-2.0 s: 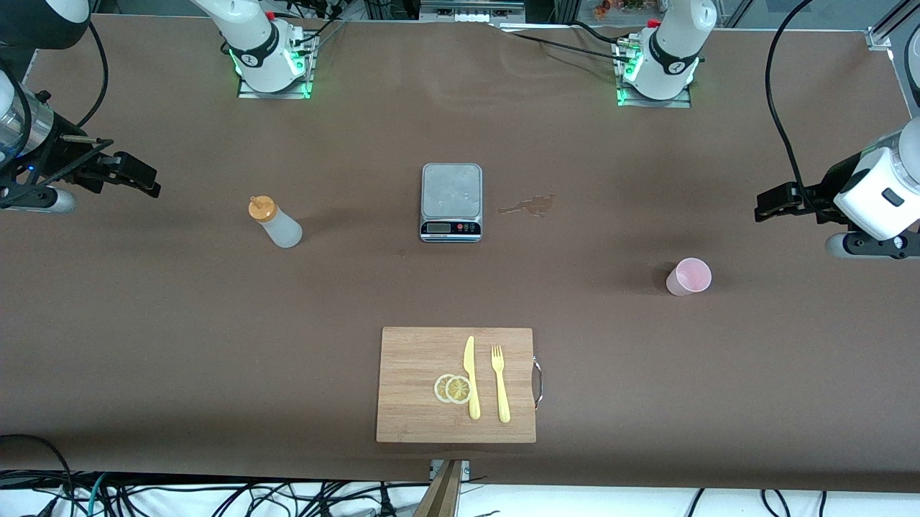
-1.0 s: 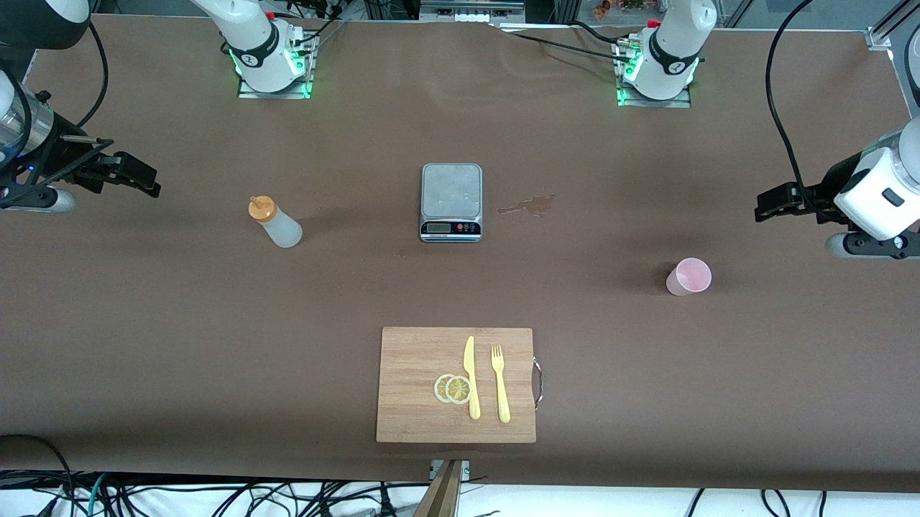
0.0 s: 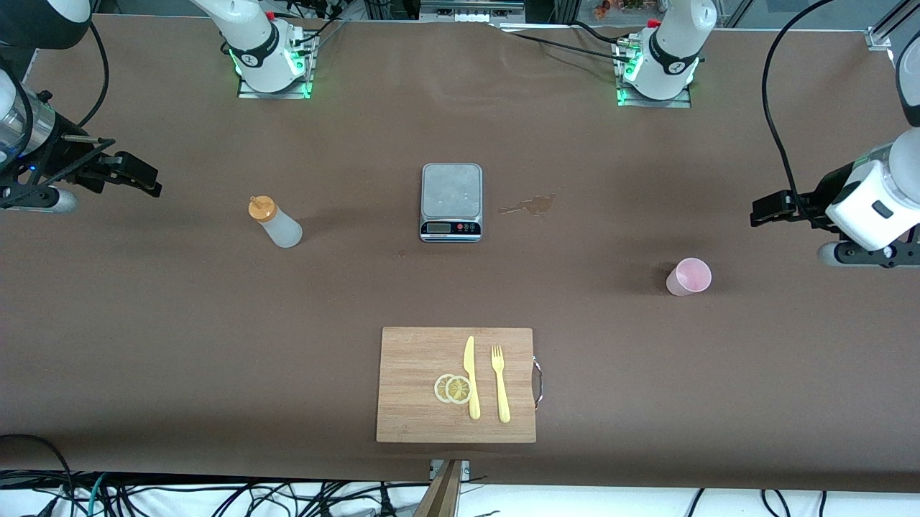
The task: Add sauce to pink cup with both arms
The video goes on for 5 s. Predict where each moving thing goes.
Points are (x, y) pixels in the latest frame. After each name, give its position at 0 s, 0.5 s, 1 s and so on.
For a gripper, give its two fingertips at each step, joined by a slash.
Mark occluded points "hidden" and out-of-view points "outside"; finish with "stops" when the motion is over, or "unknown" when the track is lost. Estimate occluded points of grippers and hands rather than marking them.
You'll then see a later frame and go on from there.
pink cup: (689, 277) (689, 277) (689, 277) (689, 277) (689, 277) (679, 279) (610, 267) (507, 229) (460, 200) (455, 191) (451, 185)
robot's left gripper: (754, 220)/(809, 222) (733, 253)/(782, 256) (717, 280)/(761, 281) (702, 282)/(741, 285) (700, 280)/(725, 282) (701, 281)/(703, 281) (636, 277)/(637, 277) (517, 222)/(519, 223) (468, 185)/(470, 185) stops

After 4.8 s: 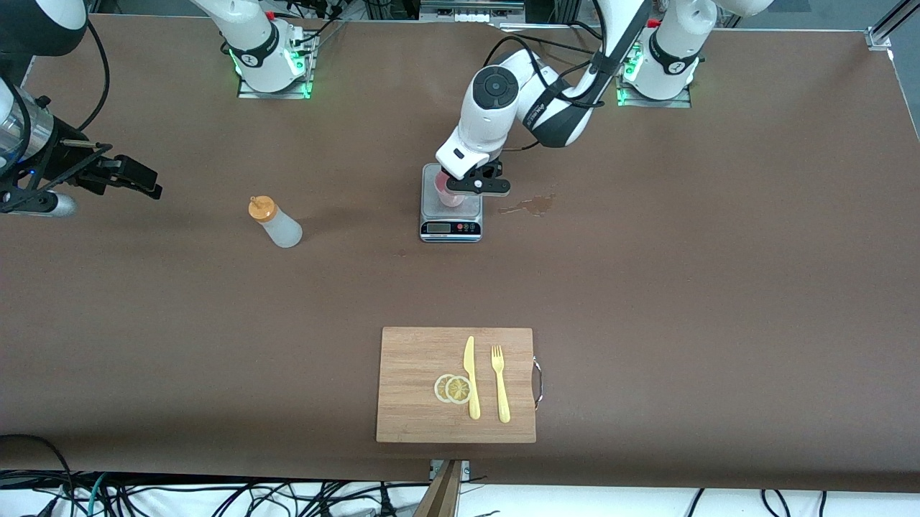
sauce bottle with orange cap: (276, 223) (276, 223) (276, 223) (276, 223) (276, 223) (276, 223) (276, 223) (276, 223) (279, 225) (288, 222) (317, 206)
robot's left gripper: (464, 182)/(467, 182) (457, 181)/(484, 181) (501, 200)/(547, 194) (632, 234)/(681, 226) (739, 231)/(788, 226) (746, 218)/(799, 218) stops
robot's right gripper: (105, 191)/(157, 195) (114, 187)/(166, 190) (129, 187)/(181, 181) (150, 206)/(190, 177) (169, 222)/(184, 181) (207, 237)/(203, 195) (252, 237)/(240, 200) (279, 236)/(267, 203) (288, 230)/(281, 209) (299, 230)/(291, 211) (329, 214)/(323, 198)

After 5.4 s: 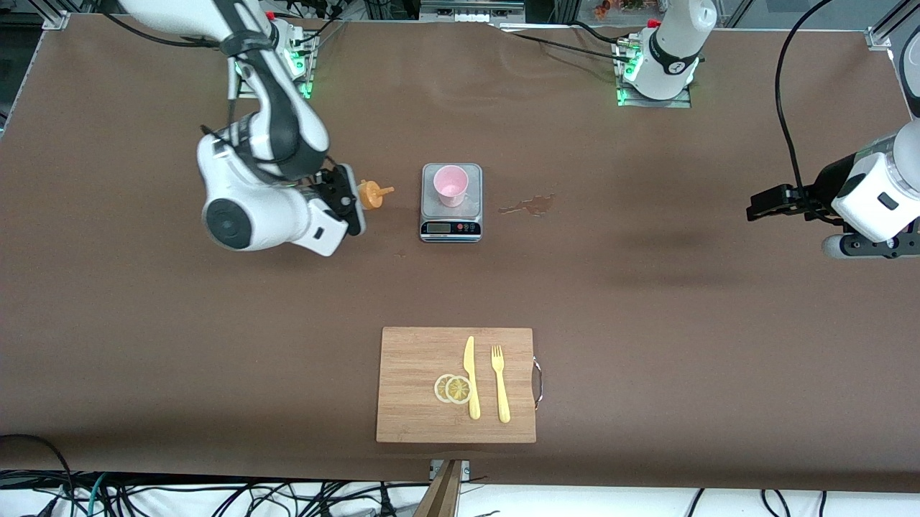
sauce bottle with orange cap: (345, 198) (362, 185) (376, 173) (388, 164) (385, 160) (384, 163) (389, 169) (376, 175) (354, 184) (331, 197) (308, 211)
robot's right gripper: (350, 210)/(347, 195) (362, 200)/(362, 185) (386, 181)/(388, 167) (391, 174)/(392, 161) (388, 173)/(389, 161) (385, 176)/(388, 163) (394, 181)/(397, 168) (387, 182)/(390, 168) (361, 196)/(362, 180) (337, 212)/(336, 197) (316, 219)/(312, 205)

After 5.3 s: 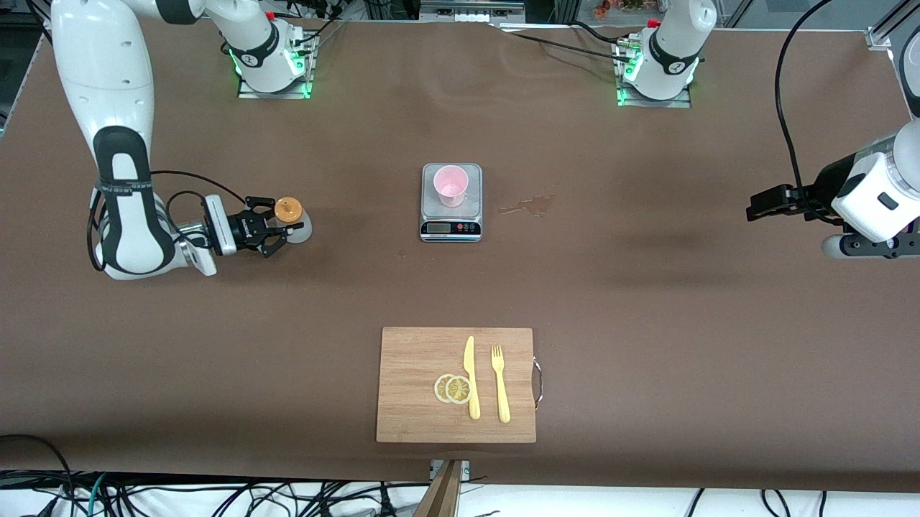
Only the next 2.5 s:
robot's right gripper: (303, 223)/(299, 210) (290, 233)/(277, 203) (237, 241)/(219, 202) (195, 231)/(190, 187) (143, 227)/(167, 187) (118, 200)/(168, 182)

